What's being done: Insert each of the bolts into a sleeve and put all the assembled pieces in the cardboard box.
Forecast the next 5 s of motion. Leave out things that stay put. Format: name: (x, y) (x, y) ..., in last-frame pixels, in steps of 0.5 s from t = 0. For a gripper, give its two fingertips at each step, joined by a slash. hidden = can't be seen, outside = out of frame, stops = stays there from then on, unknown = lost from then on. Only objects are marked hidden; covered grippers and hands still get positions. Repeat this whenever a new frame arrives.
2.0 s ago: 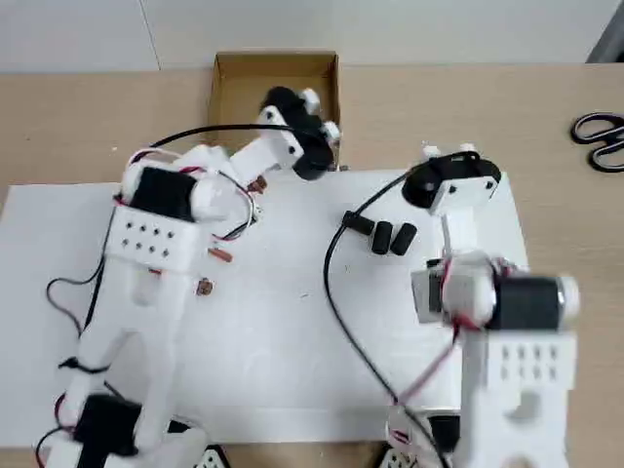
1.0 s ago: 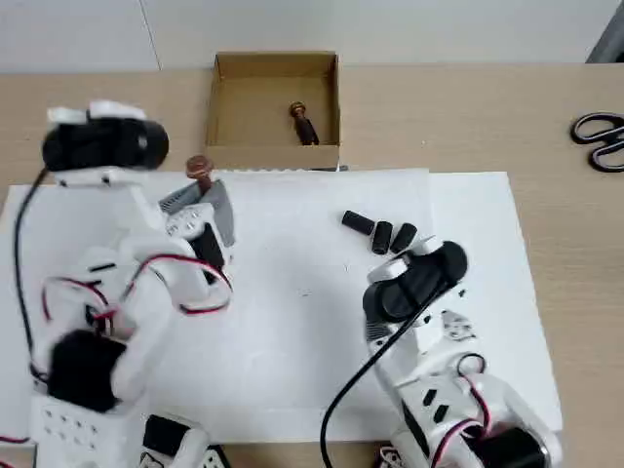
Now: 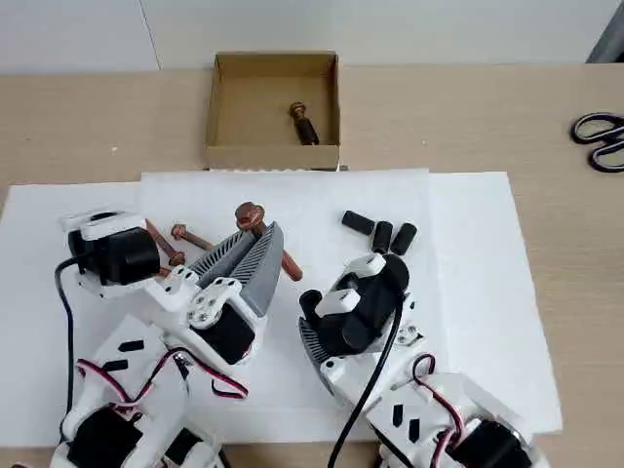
copper bolt: (271, 244) (283, 258) (302, 294) (312, 307) (313, 311) (315, 316) (338, 300) (367, 257) (339, 181) (312, 122) (294, 105)
black sleeve: (315, 307) (312, 304) hidden (314, 313) (313, 314) hidden hidden hidden (326, 151) (312, 122) (293, 104)
left gripper: (254, 230)/(275, 222) (267, 244)/(287, 237) (287, 278)/(309, 277) (295, 294)/(315, 296) (291, 296)/(324, 321) (279, 267)/(319, 300) (208, 246)/(227, 254) (188, 250)/(201, 252) (188, 254)/(201, 256) stops
right gripper: (299, 318)/(326, 303) (296, 315)/(323, 300) (299, 320)/(324, 304) (300, 322)/(325, 306) (300, 322)/(326, 306) (300, 323)/(325, 307) (320, 304)/(345, 292) (348, 260)/(373, 251) (329, 189)/(350, 181) (303, 130)/(324, 122) (285, 111)/(305, 103)

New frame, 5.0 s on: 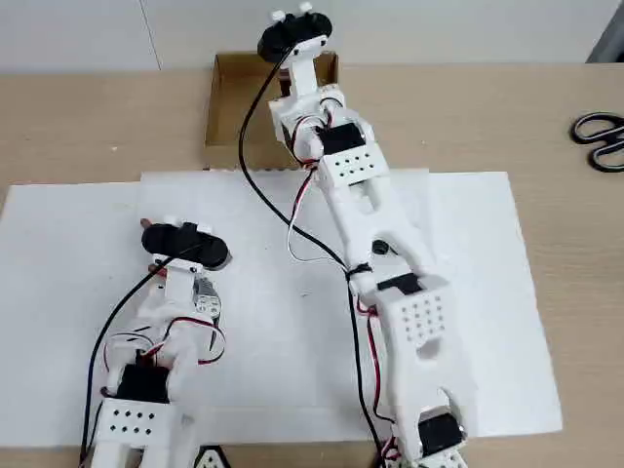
copper bolt: (294, 105) (281, 119) (278, 132) stops
black sleeve: (293, 104) (279, 115) hidden (281, 137) stops
right gripper: (285, 111)/(305, 103) (271, 122)/(291, 114) (266, 121)/(298, 108) (272, 133)/(306, 122) (294, 163)/(325, 157) (330, 199)/(357, 191) (342, 215)/(363, 200) (350, 226)/(367, 207) (352, 229)/(364, 212) (344, 214)/(358, 199) (352, 218)/(369, 210)

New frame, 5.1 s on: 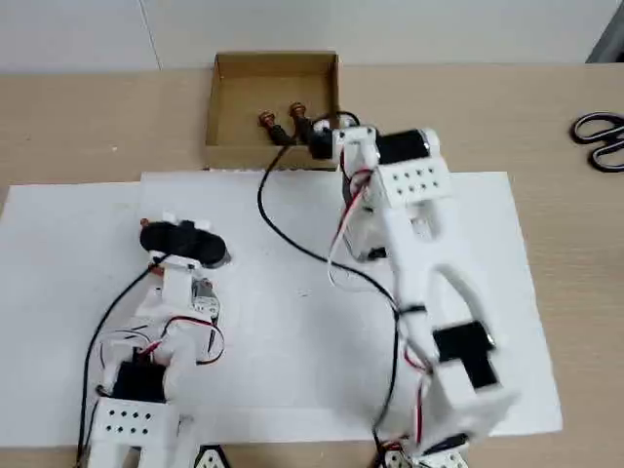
copper bolt: (202, 244) (202, 244) (202, 244) (202, 244) (202, 244) (202, 244) (202, 244) (202, 244) (201, 245) (200, 246) (215, 201)
left gripper: (188, 256)/(201, 258) (171, 252)/(185, 254) (163, 242)/(181, 240) (164, 242)/(187, 236) (169, 246)/(191, 232) (174, 247)/(194, 226) (177, 247)/(196, 225) (179, 248)/(197, 227) (182, 248)/(198, 230) (185, 246)/(197, 234) (202, 199)/(214, 190)
right gripper: (354, 220)/(372, 214) (394, 257)/(414, 257) (430, 270)/(450, 275) (444, 276)/(463, 283) (444, 276)/(463, 283) (444, 276)/(463, 283) (444, 276)/(463, 283) (444, 276)/(463, 283) (444, 276)/(463, 283) (444, 276)/(463, 283) (422, 282)/(444, 280)

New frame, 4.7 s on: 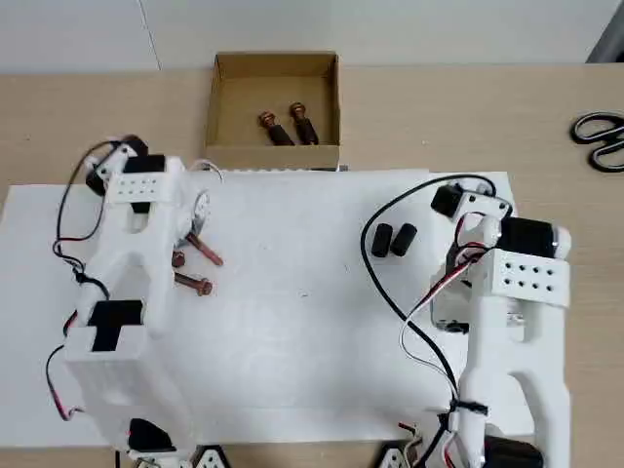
copper bolt: (197, 242) (227, 175) (263, 193) (269, 211) (274, 228) (301, 253) (303, 254) (304, 259) (307, 265) (323, 289) (321, 299)
black sleeve: hidden (417, 280) (382, 294) (363, 292) (343, 289) (321, 295) (320, 296) (320, 296) (320, 296) hidden hidden
left gripper: (182, 241)/(193, 231) (215, 172)/(227, 163) (248, 179)/(263, 173) (253, 197)/(269, 190) (258, 214)/(275, 207) (285, 236)/(302, 229) (288, 238)/(305, 231) (289, 242)/(306, 235) (291, 248)/(308, 242) (309, 272)/(328, 269) (308, 283)/(326, 284)
right gripper: (445, 274)/(464, 281) (408, 288)/(430, 280) (371, 303)/(395, 290) (352, 301)/(375, 287) (332, 299)/(354, 285) (311, 306)/(332, 291) (310, 306)/(331, 291) (310, 306)/(331, 291) (310, 306)/(331, 291) (313, 305)/(334, 290) (308, 307)/(330, 292)

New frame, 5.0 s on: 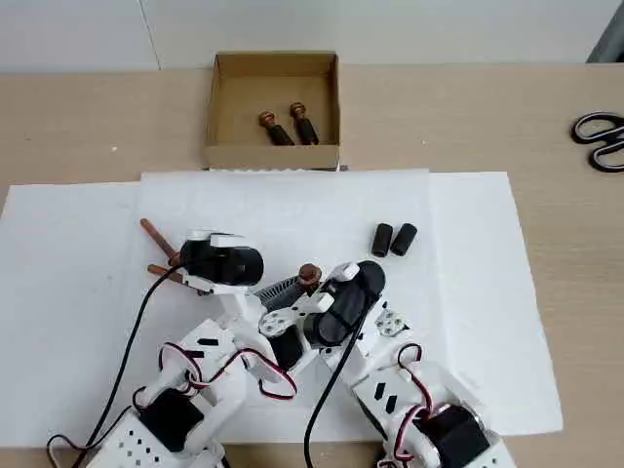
copper bolt: (321, 299) (324, 304) (338, 298) (358, 288) (370, 254) (344, 175) (304, 112) (286, 106) hidden hidden (300, 107)
black sleeve: hidden hidden hidden hidden hidden hidden (306, 109) (285, 105) hidden hidden (300, 108)
copper bolt with black sleeve: (304, 126) (304, 126) (304, 126) (304, 126) (304, 126) (304, 126) (304, 126) hidden hidden hidden (326, 126)
left gripper: (308, 283)/(326, 284) (283, 262)/(329, 274) (231, 250)/(254, 252) (200, 252)/(214, 253) (193, 257)/(207, 259) stops
right gripper: (308, 307)/(330, 292) (310, 307)/(331, 292) (323, 303)/(345, 289) (343, 294)/(366, 281) (355, 261)/(378, 249) (332, 181)/(353, 171) (295, 117)/(314, 107) (281, 110)/(305, 94) (296, 117)/(327, 99) (312, 143)/(342, 137) (328, 168)/(357, 175)

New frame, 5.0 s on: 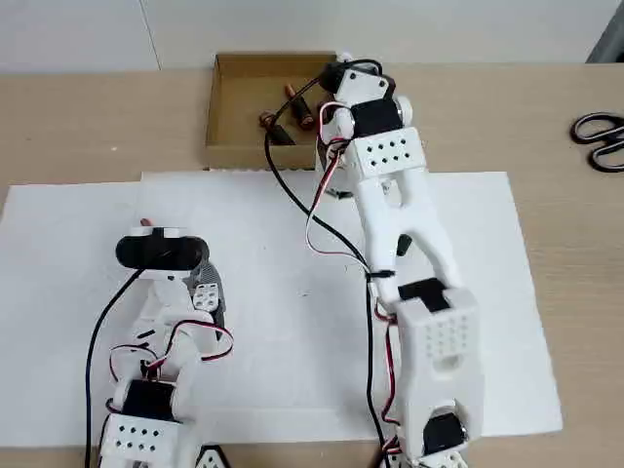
black sleeve: hidden hidden hidden (382, 240) (380, 240) (378, 240) hidden hidden hidden hidden (469, 292)
left gripper: (193, 257)/(207, 259) (193, 257)/(207, 259) (193, 257)/(207, 259) (193, 257)/(207, 259) (193, 257)/(207, 259) (193, 257)/(207, 259) (193, 257)/(207, 259) (180, 250)/(193, 253) (160, 233)/(176, 234) (162, 223)/(175, 232) (164, 241)/(154, 256)
right gripper: (328, 168)/(357, 175) (339, 190)/(369, 197) (350, 212)/(381, 218) (362, 234)/(393, 240) (366, 237)/(390, 242) (369, 238)/(388, 243) (360, 205)/(380, 209) (381, 201)/(401, 208) (432, 245)/(451, 254) (456, 277)/(476, 286) (459, 288)/(480, 296)

